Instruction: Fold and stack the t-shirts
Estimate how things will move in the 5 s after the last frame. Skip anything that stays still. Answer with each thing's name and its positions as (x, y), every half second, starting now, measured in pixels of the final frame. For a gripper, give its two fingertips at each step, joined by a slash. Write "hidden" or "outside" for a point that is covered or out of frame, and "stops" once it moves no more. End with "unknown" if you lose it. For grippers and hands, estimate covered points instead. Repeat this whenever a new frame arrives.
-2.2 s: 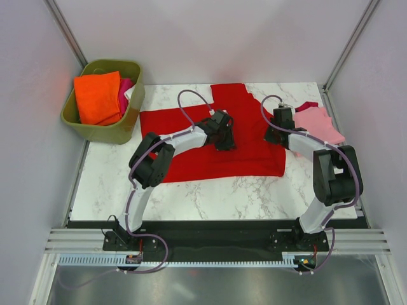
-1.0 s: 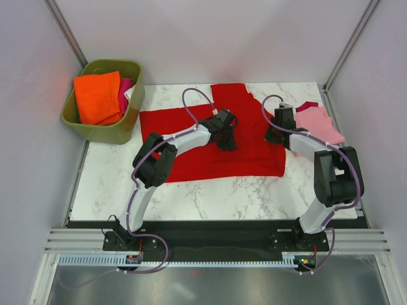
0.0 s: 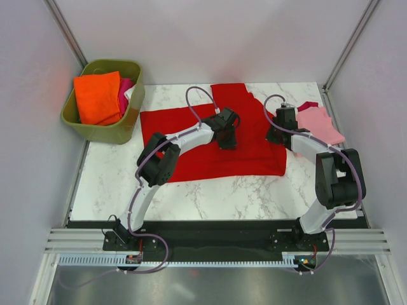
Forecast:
red t-shirt: (217, 139) (217, 139) (217, 139) (217, 138) (215, 136) (214, 134) stops
robot's left gripper: (235, 149)/(235, 149) (236, 145)/(236, 145) (237, 143)/(237, 143) (235, 132)/(235, 132) (234, 123)/(234, 123) (233, 114)/(233, 114) (226, 116)/(226, 116) (226, 114)/(226, 114) (221, 113)/(221, 113) (221, 114)/(222, 114) (204, 118)/(216, 115)
robot's right gripper: (268, 137)/(268, 137) (270, 133)/(270, 133) (270, 125)/(270, 125) (269, 119)/(269, 119) (268, 112)/(268, 112) (267, 106)/(267, 106) (263, 107)/(263, 107) (260, 105)/(260, 105) (256, 104)/(256, 104) (254, 101)/(255, 101) (251, 107)/(256, 108)

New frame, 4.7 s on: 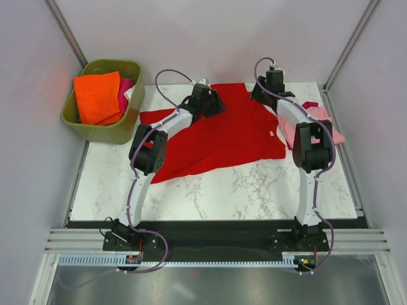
robot's left gripper: (216, 113)/(226, 109) (183, 115)/(197, 111) (151, 156)/(163, 150) (138, 167)/(149, 161) (144, 172)/(153, 166) (148, 164)/(148, 164) (143, 165)/(143, 165) (136, 171)/(146, 163) (144, 171)/(148, 167) (144, 159)/(144, 159) (141, 153)/(141, 153)
robot's right gripper: (251, 96)/(258, 99) (241, 111)/(242, 111) (238, 128)/(238, 128) (239, 134)/(239, 134) stops

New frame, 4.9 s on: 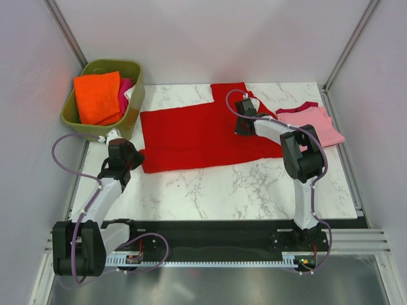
robot's left gripper: (141, 154)/(141, 154) (137, 165)/(147, 157) (141, 162)/(148, 157) (145, 162)/(145, 162) (142, 156)/(142, 156) (142, 152)/(142, 152) (142, 153)/(142, 153) (143, 152)/(143, 152) (143, 152)/(143, 152) (143, 152)/(143, 152) (140, 147)/(140, 147)
robot's right gripper: (241, 133)/(241, 133) (241, 133)/(241, 133) (241, 133)/(241, 133) (241, 133)/(241, 133) (241, 133)/(241, 133) (241, 134)/(243, 134) (225, 121)/(228, 121) (221, 122)/(226, 122) (223, 122)/(223, 122) (226, 115)/(226, 115) (230, 112)/(230, 112)

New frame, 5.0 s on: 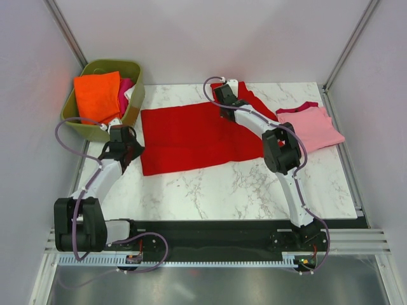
red t-shirt: (211, 130) (211, 130) (211, 130) (211, 130) (211, 130) (211, 131) (212, 133) (213, 136) (215, 139) (219, 144) (221, 146)
robot's left gripper: (141, 148)/(141, 148) (140, 150)/(140, 150) (136, 152)/(145, 146) (144, 165)/(152, 159) (155, 170)/(162, 164) (158, 169)/(158, 169) (149, 169)/(149, 169) (146, 170)/(146, 170) (146, 173)/(146, 173) (147, 178)/(149, 176) (144, 164)/(154, 156)
robot's right gripper: (230, 112)/(230, 112) (229, 110)/(229, 110) (221, 113)/(229, 112) (261, 123)/(261, 123) (271, 146)/(271, 146) (272, 147)/(272, 147) (277, 158)/(277, 158) (279, 161)/(279, 161) (274, 172)/(274, 172) (287, 177)/(287, 177) (277, 146)/(282, 149)

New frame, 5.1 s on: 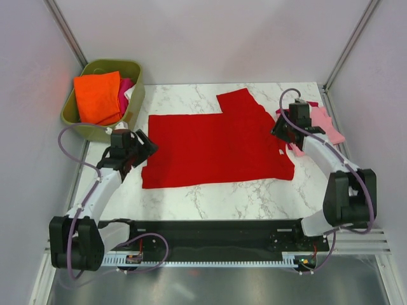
robot's left gripper: (145, 156)/(157, 147) (154, 124)/(165, 114) (158, 113)/(168, 104) (154, 118)/(165, 109) (153, 120)/(164, 112) (151, 123)/(160, 116) (159, 115)/(171, 111) (156, 115)/(167, 112) (152, 121)/(161, 116) (157, 118)/(157, 118) (154, 121)/(164, 116)
robot's right gripper: (271, 131)/(278, 135) (251, 88)/(262, 94) (250, 87)/(257, 93) (243, 89)/(250, 94) (246, 95)/(246, 95) (248, 96)/(248, 96) (248, 92)/(248, 92) (250, 92)/(250, 92) (251, 93)/(251, 93) (250, 92)/(250, 92) (252, 84)/(252, 84)

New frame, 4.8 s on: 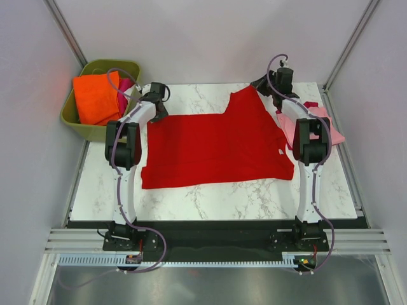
red t-shirt: (221, 146) (221, 146) (221, 146) (221, 146) (221, 148) (220, 149) (219, 154) (219, 157) (221, 160) stops
robot's left gripper: (155, 121)/(161, 117) (155, 120)/(162, 116) (160, 118)/(160, 118) (161, 121)/(161, 121) (155, 121)/(155, 121) (156, 124)/(156, 124) (152, 129)/(152, 129) (153, 136)/(153, 136) (155, 144)/(155, 144) (146, 162)/(163, 154) (151, 153)/(169, 145)
robot's right gripper: (252, 84)/(252, 84) (252, 85)/(252, 85) (251, 90)/(251, 90) (255, 86)/(255, 86) (258, 89)/(258, 89) (261, 100)/(261, 100) (266, 109)/(266, 109) (271, 125)/(271, 125) (277, 139)/(277, 139) (277, 150)/(286, 155) (252, 145)/(257, 146)

